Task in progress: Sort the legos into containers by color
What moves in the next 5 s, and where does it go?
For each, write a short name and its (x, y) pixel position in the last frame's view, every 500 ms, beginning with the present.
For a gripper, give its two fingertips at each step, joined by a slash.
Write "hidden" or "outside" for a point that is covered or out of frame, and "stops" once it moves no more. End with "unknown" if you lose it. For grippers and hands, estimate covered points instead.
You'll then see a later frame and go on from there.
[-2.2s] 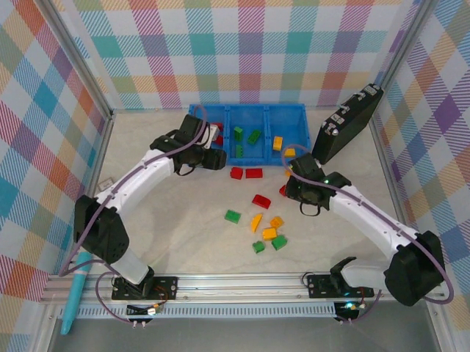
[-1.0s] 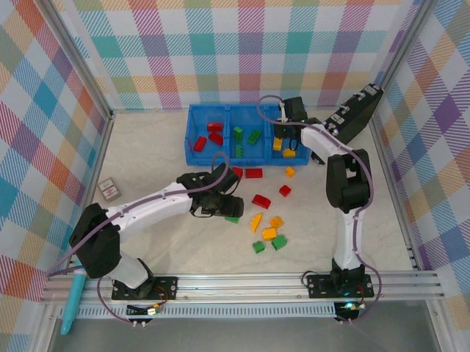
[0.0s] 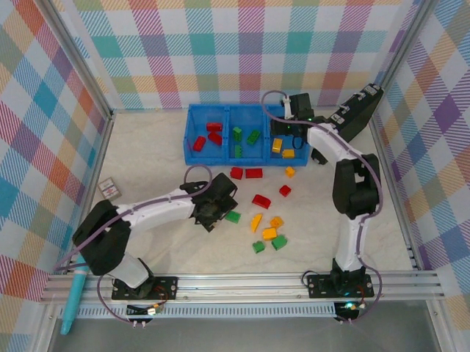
green rectangular brick: (233, 216) (233, 217) (234, 218) (229, 210) (221, 175) hidden hidden hidden hidden (253, 152) (253, 152)
yellow curved brick: (256, 222) (256, 222) (256, 222) (256, 222) (256, 222) (256, 222) (256, 222) (260, 220) (259, 200) hidden hidden
robot's left gripper: (214, 222)/(230, 206) (223, 218)/(236, 204) (228, 220)/(234, 213) (225, 215)/(230, 210) (215, 176)/(221, 172) (210, 122)/(216, 119) (230, 114)/(236, 112) (237, 111)/(243, 110) (239, 125)/(247, 122) (238, 125)/(249, 122) (224, 90)/(238, 88)
robot's right gripper: (275, 126)/(289, 125) (281, 149)/(295, 151) (282, 154)/(296, 157) (269, 185)/(286, 190) (252, 200)/(270, 203) (247, 212)/(266, 214) (250, 217)/(264, 219) (256, 221)/(262, 221) (254, 195)/(260, 194) (280, 164)/(285, 164) (284, 136)/(289, 135)

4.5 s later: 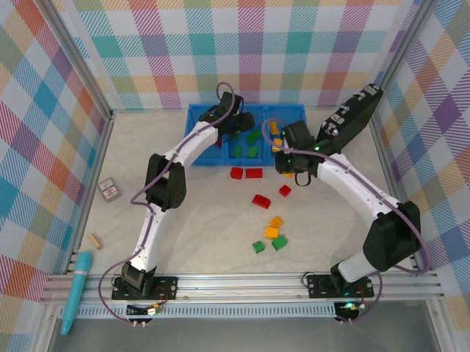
robot's left gripper: (238, 125)/(249, 121) (223, 90)/(238, 88) (189, 160)/(206, 160) (212, 212)/(229, 221) (242, 230)/(255, 245) (255, 241)/(265, 256) (252, 242)/(260, 255) (253, 245)/(257, 251) (244, 204)/(249, 209) (238, 136)/(244, 140) (247, 121)/(252, 125)
robot's right gripper: (281, 163)/(286, 163) (284, 136)/(289, 135) (280, 129)/(285, 128) (282, 129)/(291, 128) (279, 130)/(289, 128) (284, 122)/(298, 121) (289, 152)/(305, 153) (289, 185)/(305, 189) (287, 200)/(304, 205) (283, 174)/(300, 175) (281, 171)/(297, 170)

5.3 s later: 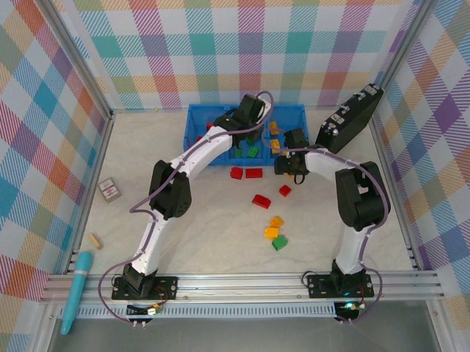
small yellow brick: (290, 173) hidden hidden hidden hidden hidden (281, 139) stops
robot's left gripper: (248, 119)/(255, 125) (243, 120)/(257, 131) (223, 136)/(239, 147) (213, 162)/(229, 172) (211, 187)/(228, 197) (227, 207)/(246, 215) (241, 199)/(261, 203) (237, 202)/(257, 194) (246, 205)/(261, 192) (251, 208)/(264, 194) (253, 207)/(261, 199)
robot's right gripper: (280, 169)/(295, 169) (282, 174)/(295, 174) (286, 174)/(291, 174) (289, 171)/(294, 171) (288, 133)/(293, 133) (283, 131)/(288, 131) (278, 131)/(288, 130) (276, 129)/(287, 128) (282, 127)/(294, 127) (288, 142)/(300, 143) (288, 185)/(300, 187)

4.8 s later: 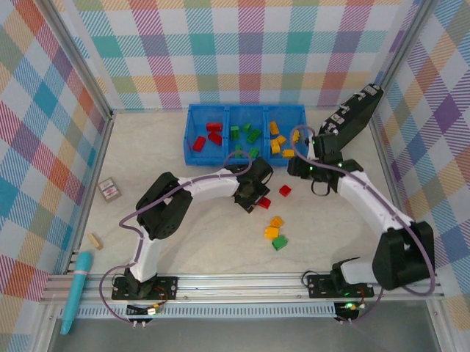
red curved brick: (261, 201) (256, 202) (250, 202) (224, 167) (206, 138) (205, 139) (210, 144) (214, 145) stops
robot's left gripper: (253, 207)/(263, 196) (255, 206)/(260, 201) (247, 205)/(253, 201) (215, 160)/(222, 156) (199, 131)/(206, 128) (199, 134)/(206, 132) (199, 138)/(210, 135) (193, 129)/(210, 125) (154, 106)/(185, 103) (127, 120)/(161, 119) (118, 133)/(153, 133)
robot's right gripper: (291, 167)/(303, 169) (281, 212)/(295, 213) (276, 244)/(296, 243) (275, 249)/(296, 245) (273, 247)/(290, 242) (275, 245)/(285, 242) (276, 245)/(286, 242) (270, 234)/(280, 230) (259, 175)/(269, 170) (250, 138)/(259, 132) (243, 138)/(251, 132)

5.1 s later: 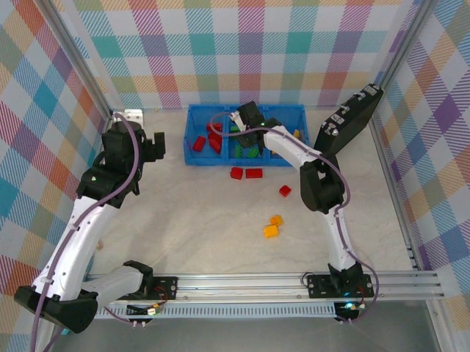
robot's left gripper: (118, 135)/(153, 134) (127, 148)/(161, 148) (153, 154)/(184, 155) (181, 147)/(210, 148) (189, 145)/(217, 147) (189, 142)/(217, 144) (192, 143)/(219, 145) (215, 158)/(241, 163) (221, 168)/(245, 176) (226, 170)/(246, 177) (223, 168)/(241, 173)
robot's right gripper: (243, 139)/(251, 133) (240, 140)/(252, 130) (254, 141)/(271, 133) (264, 210)/(282, 208) (264, 228)/(283, 227) (262, 234)/(277, 234) (267, 236)/(277, 235) (297, 175)/(308, 175) (291, 124)/(301, 123) (278, 120)/(290, 118) (273, 121)/(289, 119)

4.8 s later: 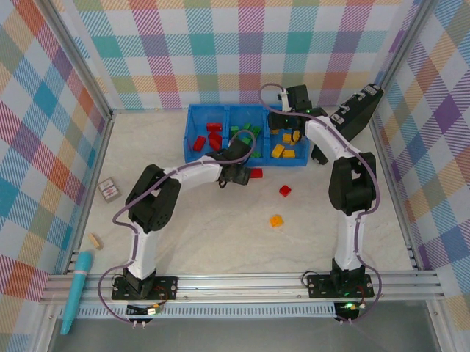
robot's left gripper: (224, 170)/(243, 175) (225, 168)/(242, 172) (228, 172)/(238, 174) (225, 175)/(234, 177) (216, 164)/(226, 167) (196, 129)/(207, 131) (194, 135)/(204, 136) (195, 133)/(212, 135) (193, 117)/(211, 118) (189, 117)/(208, 118) (181, 110)/(202, 113)
robot's right gripper: (273, 121)/(290, 118) (275, 128)/(291, 126) (277, 126)/(293, 124) (283, 148)/(300, 147) (275, 179)/(292, 181) (267, 213)/(285, 213) (271, 225)/(287, 226) (271, 227)/(287, 227) (273, 227)/(286, 226) (272, 227)/(287, 226) (271, 223)/(286, 221)

